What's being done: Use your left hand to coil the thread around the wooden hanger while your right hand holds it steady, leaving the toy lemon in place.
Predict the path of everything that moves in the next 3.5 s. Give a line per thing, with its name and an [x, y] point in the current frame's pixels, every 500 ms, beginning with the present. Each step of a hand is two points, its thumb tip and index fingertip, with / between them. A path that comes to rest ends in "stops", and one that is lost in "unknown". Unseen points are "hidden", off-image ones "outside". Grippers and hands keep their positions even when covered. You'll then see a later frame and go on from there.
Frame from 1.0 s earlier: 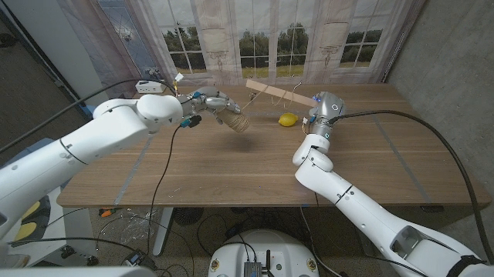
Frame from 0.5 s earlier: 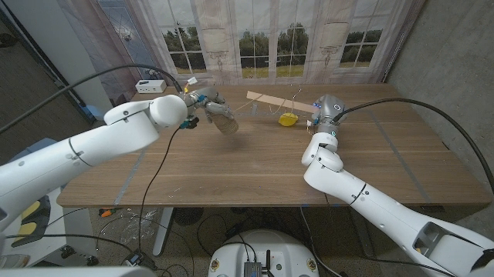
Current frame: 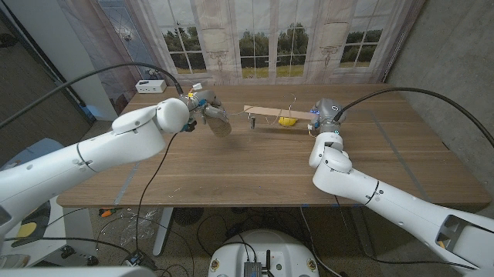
spool of brown twine: [218, 122] [215, 127] [214, 130] [214, 130] [217, 133] stops
wooden hanger: [283, 115] [282, 125] [283, 130] stops
yellow toy lemon: [288, 119] [288, 119] [289, 118] [290, 109] [289, 104] [284, 107] stops
left robot hand: [226, 120]/[222, 109] [223, 125]/[220, 115] [222, 130]/[220, 118] [222, 132]/[220, 119] [221, 127]/[221, 115] [224, 118]/[223, 104] [228, 106]/[224, 92] [227, 97]/[225, 85]
right robot hand: [312, 121]/[313, 112] [310, 128]/[312, 119] [309, 132]/[311, 123] [308, 131]/[312, 123] [306, 128]/[312, 119] [303, 120]/[308, 112] [299, 111]/[302, 102] [298, 104]/[301, 97]

